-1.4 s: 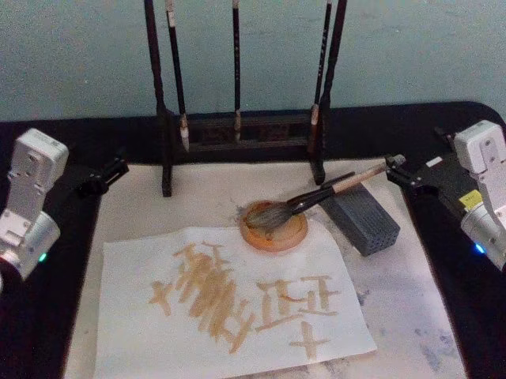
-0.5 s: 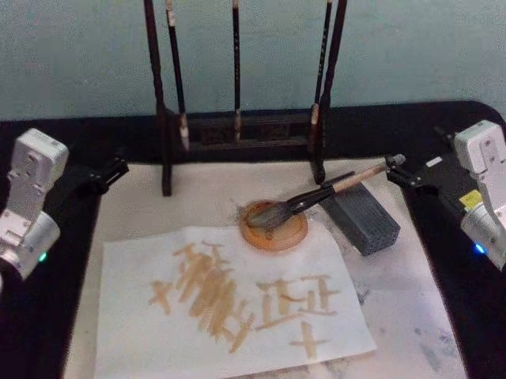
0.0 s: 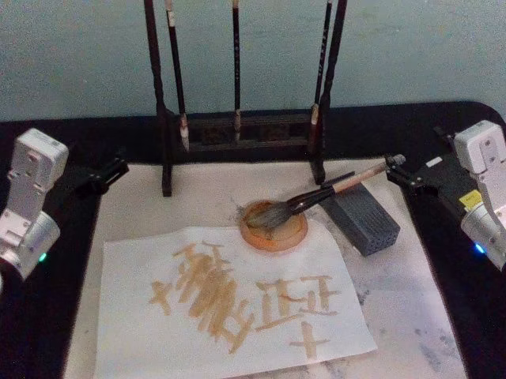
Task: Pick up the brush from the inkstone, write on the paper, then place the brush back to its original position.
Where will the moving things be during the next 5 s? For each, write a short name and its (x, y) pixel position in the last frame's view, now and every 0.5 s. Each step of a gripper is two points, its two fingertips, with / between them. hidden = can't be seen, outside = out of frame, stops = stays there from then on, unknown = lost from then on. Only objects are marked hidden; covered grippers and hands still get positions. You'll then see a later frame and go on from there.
robot's right gripper: (389, 161)/(435, 135) (393, 165)/(439, 143) (400, 174)/(440, 165) (389, 168)/(421, 169) (384, 167)/(414, 172) (386, 166)/(414, 175) (377, 163)/(403, 173) (366, 162)/(391, 171) (367, 163)/(390, 171) (372, 164)/(385, 169) (375, 166)/(383, 169)

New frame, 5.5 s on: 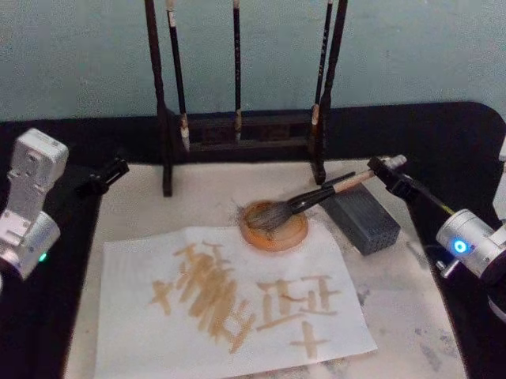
large calligraphy brush: (320, 195) (321, 190) (316, 188) (310, 188) (307, 188) (309, 178) (281, 209) (254, 240) (251, 255) (264, 260) (294, 251)
robot's right gripper: (375, 165)/(383, 168) (374, 152)/(381, 153) (363, 149)/(370, 148) (350, 153)/(356, 151) (348, 152)/(354, 150) (350, 140)/(357, 138) (329, 150)/(336, 145) (278, 205)/(285, 197) (258, 238)/(265, 230) (280, 238)/(287, 230) (336, 224)/(343, 216)

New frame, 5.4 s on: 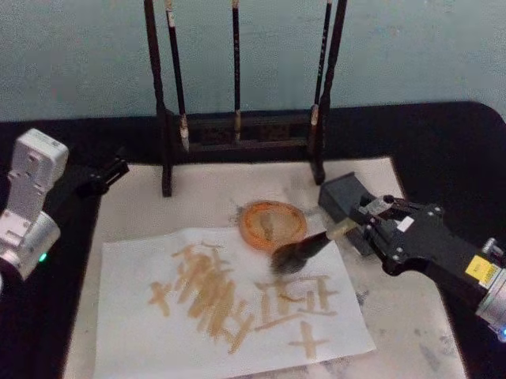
large calligraphy brush: (327, 236) (293, 244) (270, 265) (289, 268) (325, 255) (340, 233) (335, 184) (324, 182) (328, 188) (331, 192) (332, 193)
robot's right gripper: (357, 211)/(364, 204) (321, 211)/(328, 203) (295, 240)/(301, 232) (331, 237)/(338, 231) (369, 232)/(375, 226) (381, 210)/(388, 204) (385, 156)/(392, 152) (375, 150)/(380, 148) (372, 161)/(378, 160) (383, 165)/(388, 165) (382, 166)/(388, 165)

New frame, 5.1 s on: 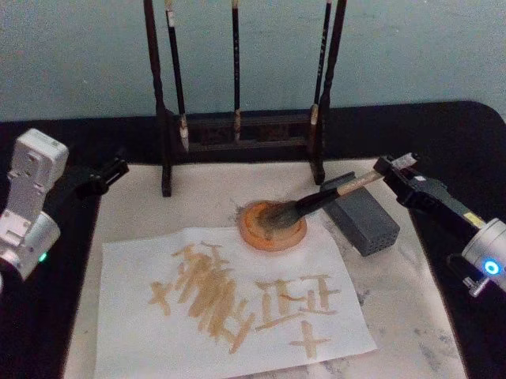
large calligraphy brush: (332, 193) (331, 193) (332, 193) (331, 195) (332, 196) (333, 195) (339, 196) (344, 199) (337, 210) stops
robot's right gripper: (382, 165)/(387, 165) (382, 165)/(387, 164) (382, 167)/(387, 167) (383, 171)/(388, 171) (383, 173)/(388, 173) (377, 173)/(390, 173) (377, 170)/(404, 171) (387, 172)/(417, 174) (394, 171)/(425, 174) (402, 173)/(434, 174) (416, 170)/(453, 166)

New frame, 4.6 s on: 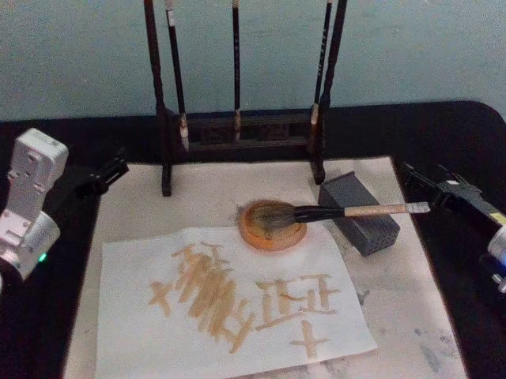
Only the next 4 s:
robot's right gripper: (404, 171)/(437, 172) (419, 169)/(457, 165) (418, 173)/(461, 161) (398, 194)/(447, 163) (369, 222)/(418, 181) (356, 238)/(403, 194) stops

